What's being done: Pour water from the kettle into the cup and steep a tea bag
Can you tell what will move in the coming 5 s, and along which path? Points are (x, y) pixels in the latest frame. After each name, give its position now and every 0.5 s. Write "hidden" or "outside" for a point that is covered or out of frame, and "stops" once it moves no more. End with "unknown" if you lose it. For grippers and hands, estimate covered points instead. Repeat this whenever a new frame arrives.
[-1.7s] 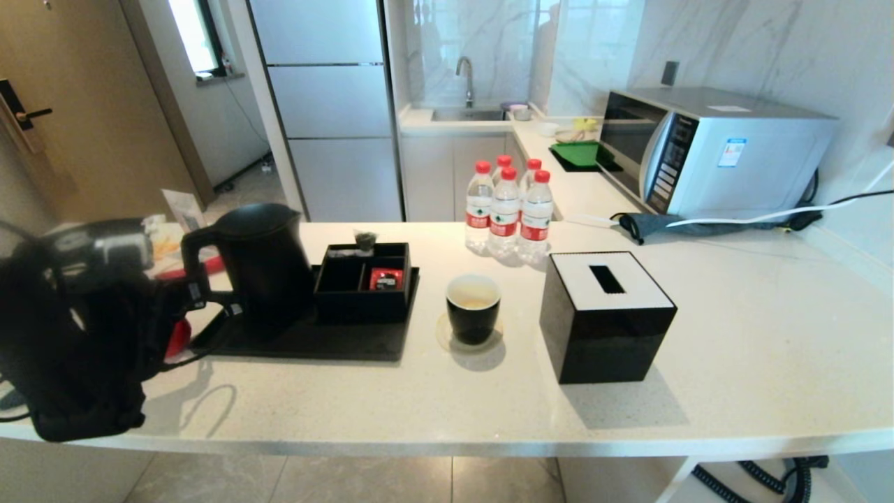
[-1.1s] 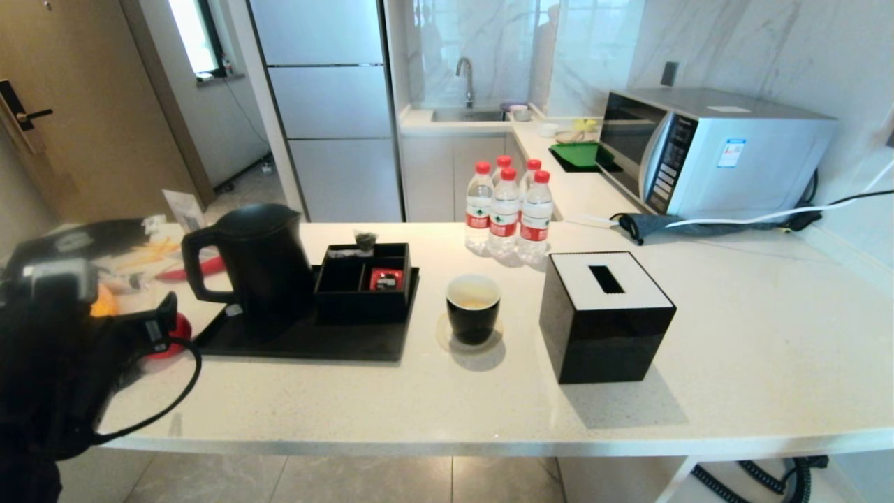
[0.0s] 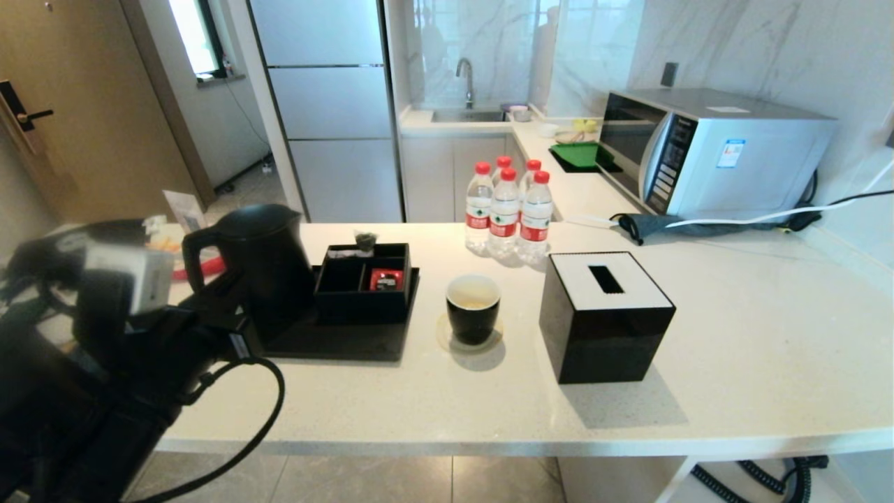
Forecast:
robot's left gripper: (236, 289) (310, 255) (373, 194) (385, 171) (364, 171) (346, 184) (336, 208) (324, 206) (336, 215) (353, 223) (359, 227)

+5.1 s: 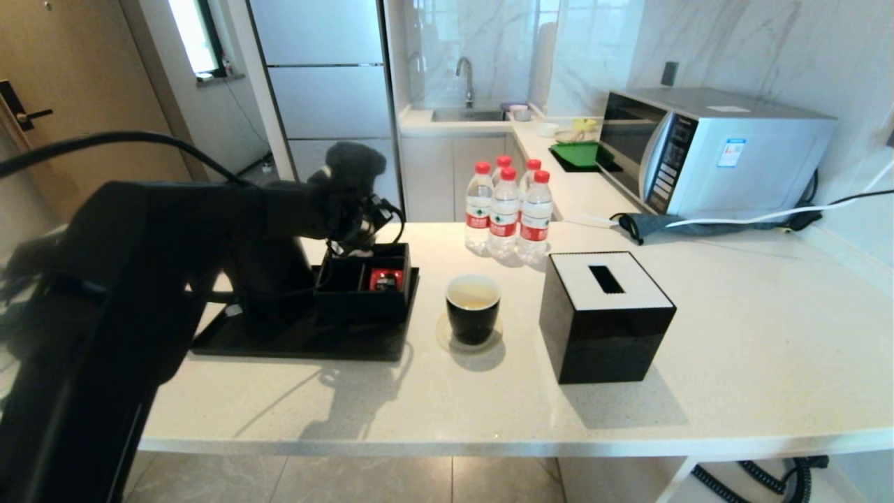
tea bag: (365, 243) (365, 243) (365, 243) (365, 243) (365, 243) (366, 242) (368, 237) (373, 218) (378, 196) (389, 177) (402, 183)
robot's left gripper: (359, 229) (361, 225) (363, 230) (366, 233) (367, 232) (367, 233) (366, 229) (363, 216) (364, 192) (374, 168) (388, 162)

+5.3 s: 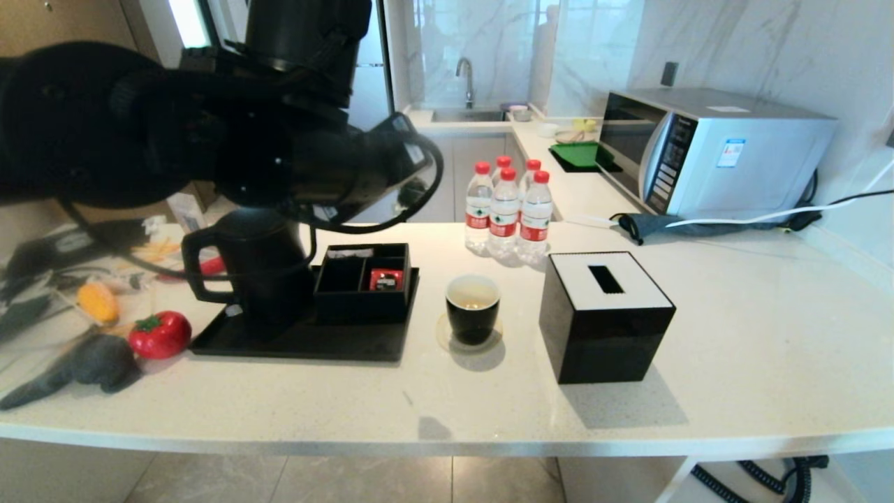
tea bag: (409, 193) (411, 211) (426, 231) (443, 244) (457, 247) (460, 248) (459, 246) (454, 243) (451, 239) (458, 233) (464, 227)
robot's left gripper: (390, 177) (386, 193) (400, 208) (420, 223) (434, 228) (437, 228) (431, 227) (424, 218) (424, 218) (435, 206) (441, 205)
robot's right gripper: outside outside outside outside outside outside outside (745, 277) (592, 262) (560, 272) (536, 261)

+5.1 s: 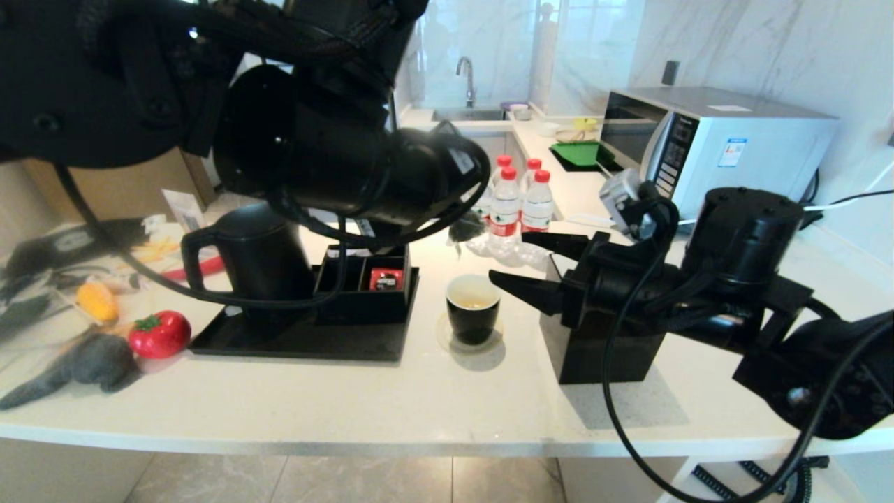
tea bag: (465, 226) (470, 224) (474, 222) (478, 221) (478, 222) (478, 225) (477, 234) (474, 248) (472, 257) (471, 262) (471, 266)
robot's left gripper: (441, 204) (446, 199) (450, 197) (452, 198) (452, 199) (452, 203) (452, 212) (448, 227) (443, 243) (442, 249) (442, 250)
robot's right gripper: (531, 259) (495, 259) (479, 261) (470, 251) stops

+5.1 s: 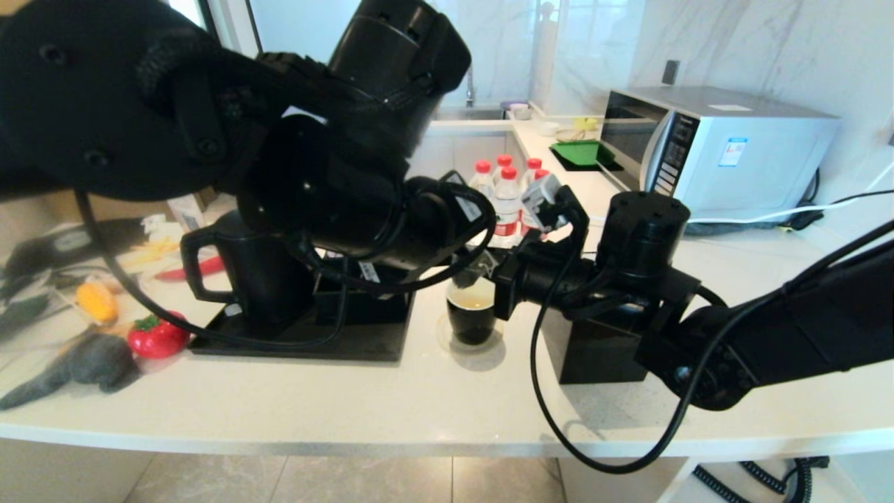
tea bag: (471, 267) (460, 342) (466, 348) (474, 340) (479, 362) (484, 385) (487, 383) (488, 360) (490, 358) (491, 374) (493, 390)
robot's left gripper: (442, 250) (435, 256) (418, 260) (408, 256) (408, 251) (393, 265) (314, 324) (196, 381) (116, 419) (169, 409) (113, 440)
robot's right gripper: (471, 254) (472, 256) (475, 258) (482, 258) (492, 257) (502, 261) (508, 252) (510, 249) stops

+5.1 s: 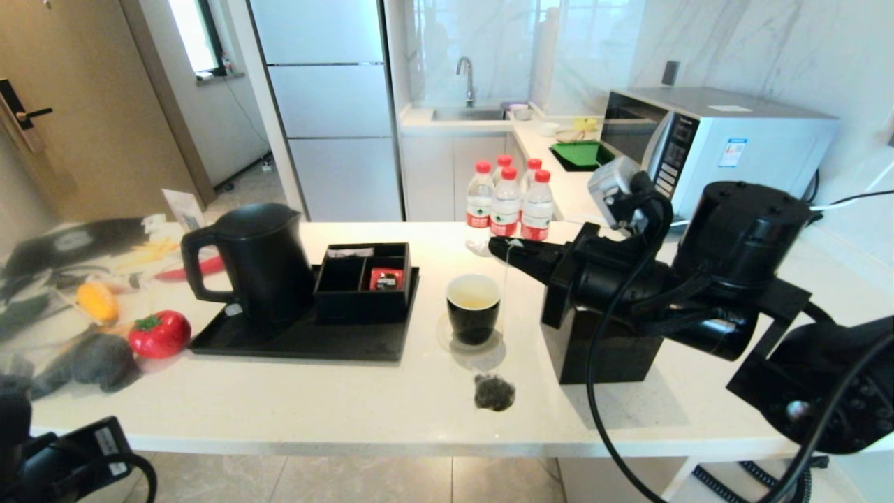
tea bag: (493, 393) (494, 364) (496, 365) (499, 380) (502, 337) (497, 374) (492, 366) (488, 344) (484, 322) (481, 305) (479, 290)
robot's left gripper: (94, 450) outside outside outside outside outside outside outside stops
robot's right gripper: (517, 248) (522, 247) (522, 248) (522, 247) (522, 248) (521, 247) (521, 243) (518, 223) (513, 190) (505, 168) (506, 175)

